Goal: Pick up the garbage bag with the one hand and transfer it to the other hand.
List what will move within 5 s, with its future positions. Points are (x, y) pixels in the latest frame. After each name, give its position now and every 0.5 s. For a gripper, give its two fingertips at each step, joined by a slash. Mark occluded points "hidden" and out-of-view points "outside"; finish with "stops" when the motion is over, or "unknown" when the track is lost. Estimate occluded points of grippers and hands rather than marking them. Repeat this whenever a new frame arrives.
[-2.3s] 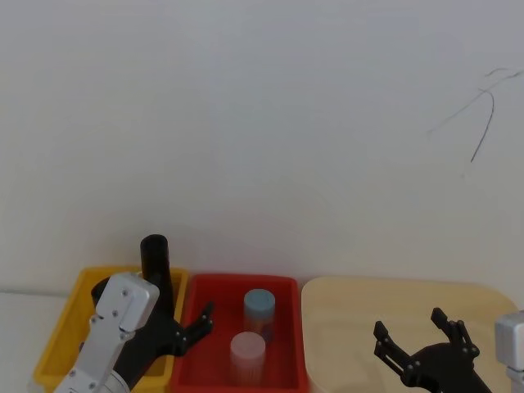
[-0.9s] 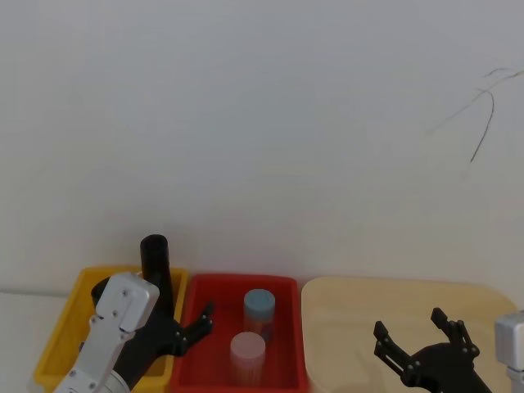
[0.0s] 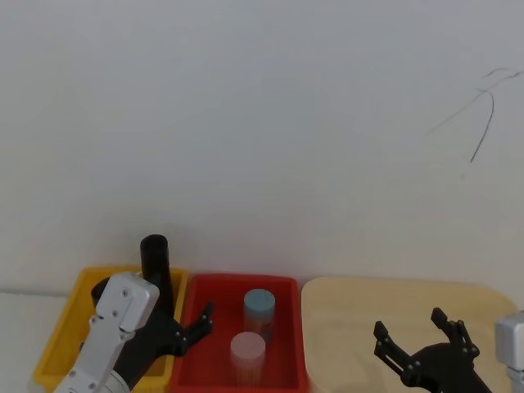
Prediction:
black garbage bag roll with label: (117, 327) (117, 327) (117, 327) (117, 327) (117, 327) (117, 327) (118, 326) (119, 326) (121, 325) (131, 300) (145, 265)
robot's left gripper: (159, 277)/(210, 306) (148, 284)/(197, 315) (112, 293)/(160, 325) (76, 289)/(123, 319) (68, 284)/(114, 310) (83, 285)/(126, 310) (97, 287)/(139, 312) (112, 288)/(150, 311) (125, 293)/(146, 305) (130, 286)/(148, 297) (146, 228)/(165, 239)

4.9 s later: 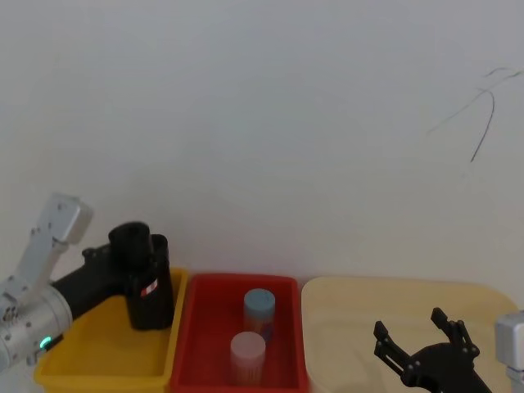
black garbage bag roll with label: (139, 276) (175, 237) (216, 229) (238, 230) (245, 231) (247, 231) (248, 232) (248, 232) (246, 234) stops
robot's left gripper: (142, 240)/(161, 251) (178, 194)/(197, 205) (225, 193)/(244, 205) (245, 194)/(263, 207) (250, 195)/(269, 207) stops
robot's right gripper: (377, 324)/(432, 310) (377, 324)/(432, 310) (377, 325)/(432, 310) (373, 321)/(426, 304) (344, 320)/(392, 294) (301, 309)/(342, 274) (271, 295)/(310, 259) (246, 285)/(285, 248) (226, 280)/(264, 243) (211, 278)/(248, 241) (203, 276)/(239, 240)

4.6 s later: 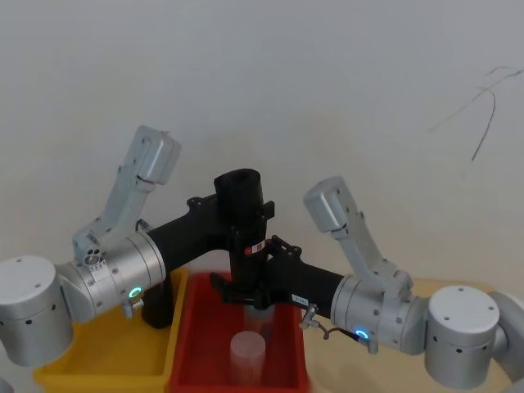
black garbage bag roll with label: (243, 236) (243, 236) (242, 236) (241, 236) (250, 231) (272, 225) (305, 238) (342, 264) (378, 290) (382, 316) (377, 341)
robot's left gripper: (253, 195)/(271, 207) (253, 195)/(271, 207) (253, 195)/(271, 207) (253, 195)/(271, 207) (246, 190)/(280, 212) (247, 192)/(287, 222) (250, 199)/(286, 231) (220, 183)/(259, 214) (176, 177)/(220, 204) (130, 191)/(179, 213) (89, 215)/(141, 232)
robot's right gripper: (209, 278)/(246, 242) (202, 276)/(239, 240) (205, 268)/(229, 244) (206, 266)/(226, 246) (215, 259)/(236, 241) (239, 249)/(261, 233) (274, 247)/(297, 234) (314, 270)/(338, 258) (350, 308)/(376, 297) (371, 329)/(396, 320) (374, 327)/(408, 315)

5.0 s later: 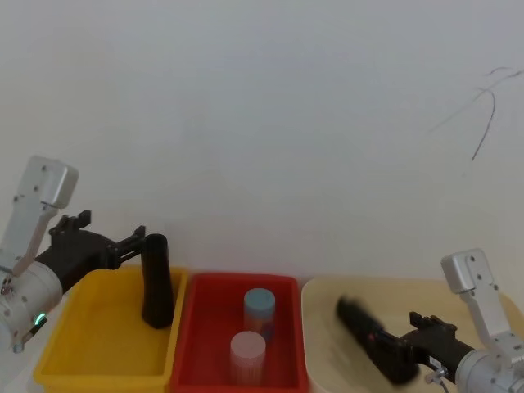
robot's left gripper: (89, 215)/(141, 232) (71, 227)/(123, 243) (65, 231)/(118, 246) stops
robot's right gripper: (374, 327)/(408, 315) (371, 328)/(416, 313) (344, 325)/(388, 304) (289, 318)/(329, 292) (264, 330)/(302, 301) (253, 355)/(287, 320) (242, 358)/(275, 322) (235, 361)/(267, 325) (227, 364)/(260, 328) (224, 367)/(254, 334) (226, 362)/(248, 339)

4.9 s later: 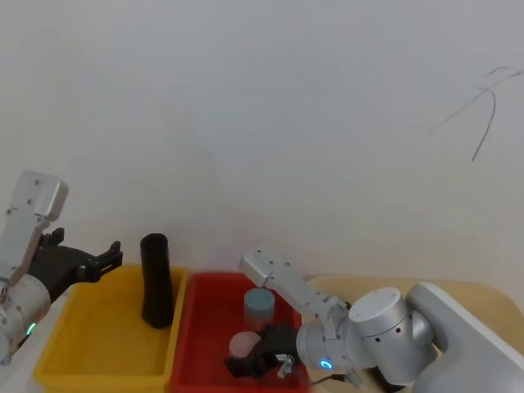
clear jar with pink lid: (246, 359) (251, 340) (280, 303) (338, 270) (386, 294) (405, 328) (415, 334) (417, 335) (414, 334) (417, 341) (421, 348)
robot's left gripper: (63, 232)/(116, 247) (63, 232)/(116, 247) (63, 232)/(116, 247) (63, 232)/(116, 247) (63, 232)/(116, 247) (63, 232)/(116, 247) (63, 232)/(116, 247) (63, 232)/(116, 247) (63, 232)/(116, 247) (63, 232)/(116, 247) (83, 223)/(135, 240)
robot's right gripper: (226, 362)/(248, 339) (228, 352)/(250, 330) (260, 289)/(285, 272) (333, 250)/(361, 238) (375, 285)/(403, 276) (390, 324)/(420, 316) (390, 338)/(432, 327) (391, 341)/(433, 331) (394, 332)/(437, 320) (403, 306)/(449, 292) (378, 318)/(422, 305)

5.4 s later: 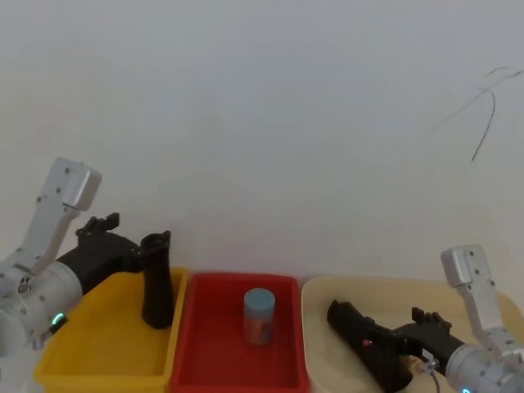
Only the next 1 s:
robot's left gripper: (121, 218)/(169, 237) (173, 224)/(216, 247) (195, 237)/(236, 262)
robot's right gripper: (365, 320)/(411, 309) (373, 296)/(421, 287) (365, 277)/(415, 268)

